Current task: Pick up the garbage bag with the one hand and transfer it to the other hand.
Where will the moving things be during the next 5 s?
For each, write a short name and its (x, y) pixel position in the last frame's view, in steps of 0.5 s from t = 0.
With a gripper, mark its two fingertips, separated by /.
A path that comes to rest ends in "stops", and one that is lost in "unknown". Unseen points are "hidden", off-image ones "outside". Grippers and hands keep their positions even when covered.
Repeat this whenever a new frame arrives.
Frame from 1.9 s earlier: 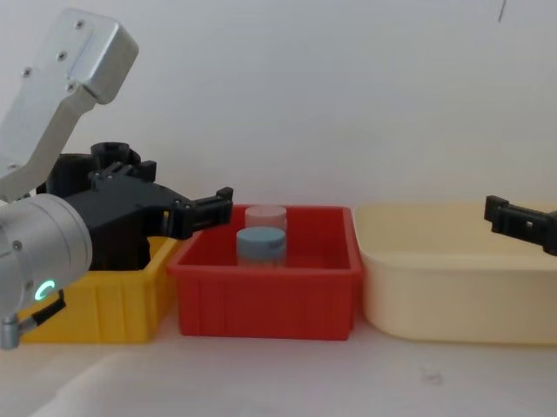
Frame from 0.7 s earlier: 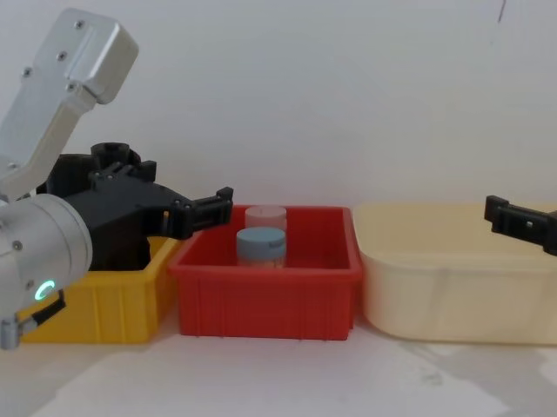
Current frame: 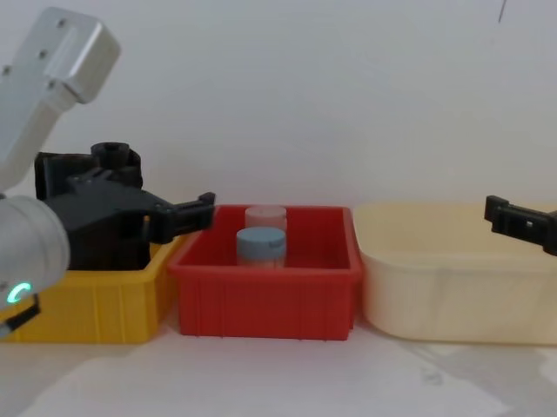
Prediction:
black garbage bag roll: (77, 234) (77, 234) (77, 234) (77, 234) (77, 234) (77, 234) (78, 234) (80, 233) (82, 233) (87, 163) (99, 87)
left gripper: (210, 210)/(130, 177) (118, 206)/(30, 183) (67, 191)/(4, 176) (52, 180)/(0, 169) (74, 181)/(6, 171) (94, 188)/(26, 179) (107, 193)/(45, 183) (112, 195)/(62, 185) (117, 197)/(80, 187) (122, 124)/(87, 118) (131, 44)/(98, 42)

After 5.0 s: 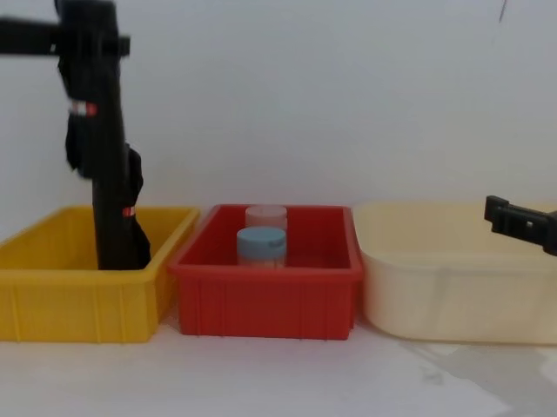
black garbage bag roll: (93, 89) (175, 67) (251, 87) (301, 89) (331, 92) (356, 100) (370, 111) (367, 113) (366, 114) (371, 119) (384, 155)
left gripper: (126, 46)/(92, 44) (205, 9)/(180, 11) (285, 39)/(265, 37) (337, 41)/(320, 41) (370, 43)/(353, 43) (396, 50)/(381, 49) (413, 61)/(399, 59) (418, 65)/(404, 63) (421, 67)/(407, 66) (424, 68)/(409, 66) (430, 66)/(411, 64)
right gripper: (489, 208)/(555, 204) (481, 203)/(555, 197) (441, 175)/(517, 164) (397, 161)/(469, 154) (369, 163)/(439, 157) (349, 161)/(414, 154) (325, 150)/(375, 149) (317, 146)/(350, 145) (314, 144)/(338, 144) (322, 145)/(346, 145) (350, 143)/(377, 143)

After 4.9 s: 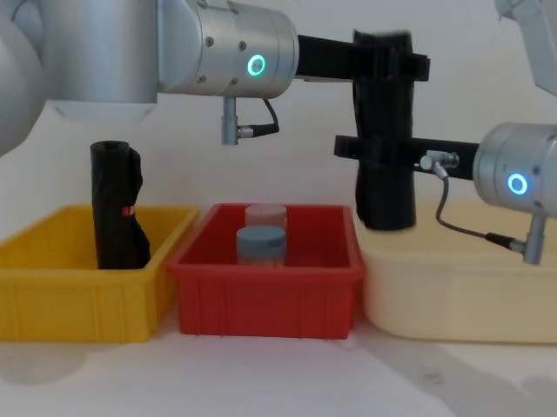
black garbage bag roll: (384, 130) (383, 255) stops
left gripper: (428, 69)/(412, 67) (437, 56)/(409, 54) (384, 2)/(353, 3) (314, 67)/(281, 66) (245, 132)/(208, 130) (220, 158)/(181, 156) (215, 166)/(176, 163) stops
right gripper: (337, 146)/(363, 146) (404, 131)/(434, 130) (485, 101)/(503, 99) (473, 96)/(496, 95) (460, 92)/(489, 91) (417, 92)/(448, 92) (351, 111)/(377, 109) (288, 137)/(314, 133) (255, 165)/(280, 159) (242, 194)/(264, 186) (230, 223)/(249, 212)

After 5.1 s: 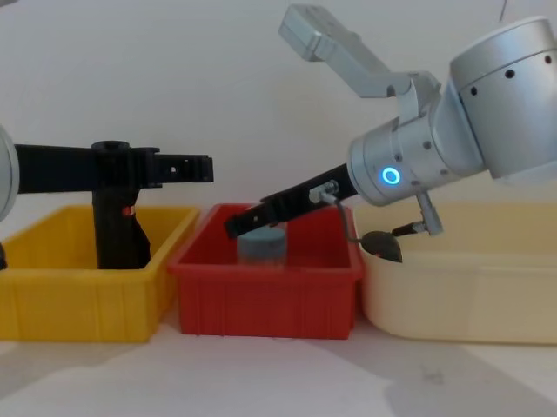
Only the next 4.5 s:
toothpick jar with blue lid: (261, 268) (261, 268) (258, 267) (287, 227) (338, 160) (389, 93) (417, 127) (431, 229) (436, 250) (438, 250)
right gripper: (227, 228)/(245, 217) (235, 241)/(252, 228) (235, 241)/(247, 231) (269, 197)/(285, 193) (327, 125)/(353, 129) (385, 53)/(420, 65) (422, 24)/(466, 40) (446, 23)/(498, 42) (415, 52)/(471, 55) (371, 90)/(428, 72)

